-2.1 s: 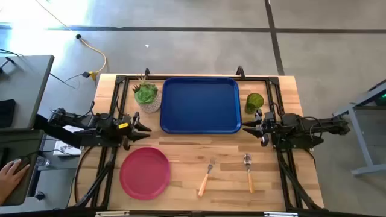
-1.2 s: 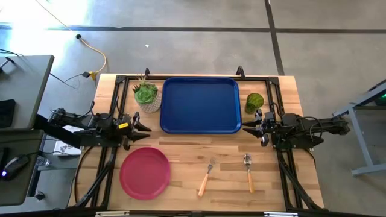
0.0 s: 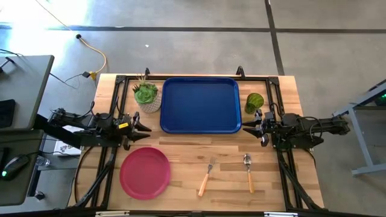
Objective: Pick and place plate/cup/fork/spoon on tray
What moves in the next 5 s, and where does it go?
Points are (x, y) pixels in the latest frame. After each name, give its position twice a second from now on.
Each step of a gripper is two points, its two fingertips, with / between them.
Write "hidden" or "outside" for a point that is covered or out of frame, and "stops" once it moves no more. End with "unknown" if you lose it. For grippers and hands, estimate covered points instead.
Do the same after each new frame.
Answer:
robot's right gripper: (243, 129)/(243, 125) (243, 129)/(243, 125) (243, 129)/(243, 125) (244, 128)/(243, 124) (252, 111)/(251, 108) (271, 92)/(271, 89) (270, 84)/(272, 81) (262, 98)/(265, 97) (253, 101)/(257, 100) (249, 101)/(255, 100) (244, 102)/(250, 101)

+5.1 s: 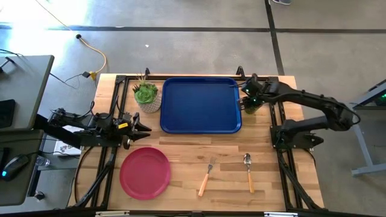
green glass cup: (254, 103) (254, 104) (254, 104) (253, 101) (252, 86) (252, 73) hidden (233, 78) (230, 84) stops
robot's right gripper: (244, 103)/(249, 102) (243, 106)/(249, 104) (246, 105)/(246, 105) (245, 105)/(246, 105) (243, 85)/(243, 85) (243, 62)/(243, 62) (233, 69)/(233, 69) (227, 82)/(227, 82) (224, 85)/(224, 85) (224, 88)/(224, 88) (223, 88)/(224, 88)

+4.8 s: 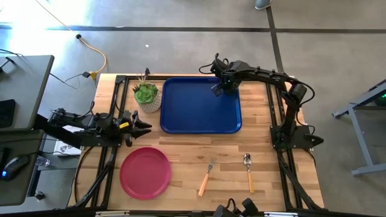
robot's left gripper: (152, 127)/(151, 131) (152, 127)/(151, 131) (152, 127)/(151, 131) (152, 127)/(151, 131) (150, 121)/(149, 124) (145, 117)/(143, 121) (149, 120)/(148, 125) (156, 128)/(155, 133) (156, 135)/(155, 140) (156, 142)/(154, 146) (154, 149)/(152, 153)
robot's right gripper: (224, 88)/(224, 88) (222, 89)/(225, 87) (222, 87)/(226, 85) (222, 83)/(226, 82) (217, 83)/(220, 81) (207, 87)/(211, 85) stops

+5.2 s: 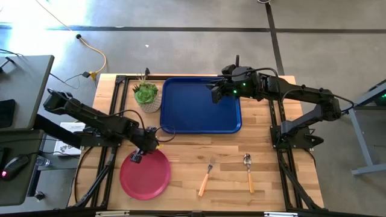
pink plate: (145, 173) (145, 173) (146, 171) (147, 170) (149, 170) (155, 166) (170, 151) (186, 134) (193, 119) (196, 109) (197, 106)
robot's left gripper: (154, 150)/(152, 154) (154, 148)/(152, 152) (154, 146)/(152, 150) (153, 149)/(153, 150) (155, 149)/(155, 149) (158, 141)/(158, 141) (168, 130)/(168, 130) (175, 113)/(175, 113) (178, 100)/(178, 100) (182, 91)/(182, 91) (182, 91)/(182, 91)
robot's right gripper: (207, 85)/(210, 83) (207, 88)/(210, 86) (207, 89)/(210, 86) (207, 89)/(210, 86) (207, 88)/(210, 86) (207, 88)/(210, 86) (207, 85)/(210, 83) (210, 79)/(214, 77) (216, 66)/(220, 64) (222, 54)/(227, 52) (226, 50)/(230, 49)

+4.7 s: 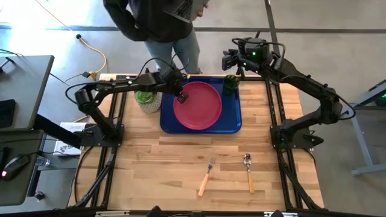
robot's left gripper: (182, 89)/(182, 89) (182, 92)/(182, 92) (183, 92)/(183, 92) (182, 94)/(182, 94) (182, 94)/(183, 95) (182, 94)/(183, 94) (181, 87)/(182, 88) (180, 79)/(180, 80) (177, 83)/(178, 84) (178, 87)/(178, 87) (178, 87)/(178, 87)
robot's right gripper: (224, 52)/(228, 51) (226, 49)/(230, 48) (226, 49)/(231, 48) (226, 50)/(231, 48) (227, 51)/(231, 50) (227, 54)/(232, 52) (224, 60)/(228, 59) (223, 89)/(226, 88) (230, 118)/(234, 117) (233, 145)/(238, 144) (239, 166)/(243, 164)

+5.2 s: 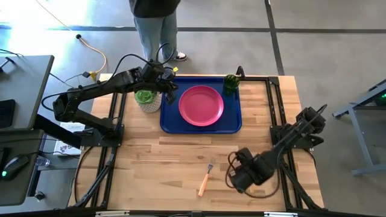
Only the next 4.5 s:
spoon with wooden handle: hidden (249, 172) (249, 172) (249, 172) (249, 172) (248, 172) (247, 172) (242, 171) (238, 169) (225, 160)
robot's left gripper: (178, 87)/(178, 87) (178, 87)/(178, 87) (178, 87)/(179, 88) (178, 87)/(179, 88) (178, 87)/(179, 88) (178, 87)/(179, 88) (178, 87)/(179, 88) (176, 86)/(177, 87) (175, 87)/(175, 88) (168, 93)/(169, 93)
robot's right gripper: (243, 172)/(247, 170) (252, 183)/(257, 181) (252, 182)/(259, 180) (247, 182)/(254, 180) (247, 181)/(252, 179) (248, 181)/(250, 180) (248, 181)/(249, 181) (247, 181)/(248, 181) (240, 179)/(241, 179) (226, 168)/(227, 167)

